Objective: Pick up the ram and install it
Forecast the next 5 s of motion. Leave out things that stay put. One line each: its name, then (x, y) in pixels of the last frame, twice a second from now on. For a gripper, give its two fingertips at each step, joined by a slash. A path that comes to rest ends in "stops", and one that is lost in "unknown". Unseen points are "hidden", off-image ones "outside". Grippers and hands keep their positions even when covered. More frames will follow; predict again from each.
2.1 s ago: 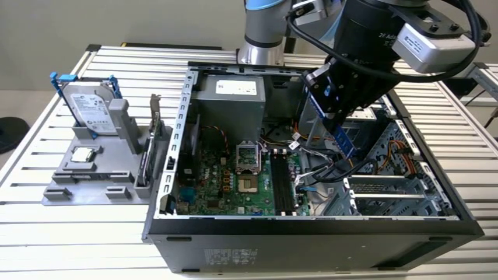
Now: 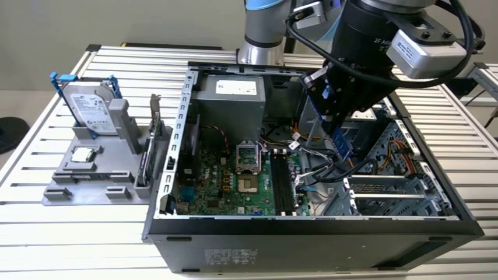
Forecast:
blue RAM stick: (330, 124) (330, 126) (329, 126) (328, 127) (327, 127) (326, 128) (324, 129) (323, 130) stops
gripper: (329, 129)/(329, 129) (328, 131)/(328, 131) (327, 132)/(327, 132) (326, 132)/(326, 132) (325, 133)/(325, 133) (323, 133)/(323, 133) (322, 134)/(322, 134) (321, 135)/(321, 135) stops

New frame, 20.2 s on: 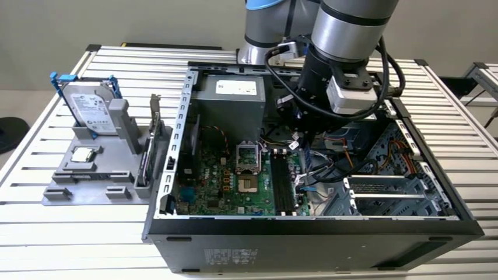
blue RAM stick: (307, 138) (306, 140) (305, 141) (304, 144) (303, 147) (303, 149) (302, 152) (302, 155) (302, 156) stops
gripper: (304, 144)/(304, 144) (303, 145)/(303, 145) (303, 146)/(303, 146) (302, 148)/(302, 148) (301, 151)/(301, 151) (301, 153)/(301, 153) (300, 155)/(300, 155) (299, 157)/(299, 157) stops

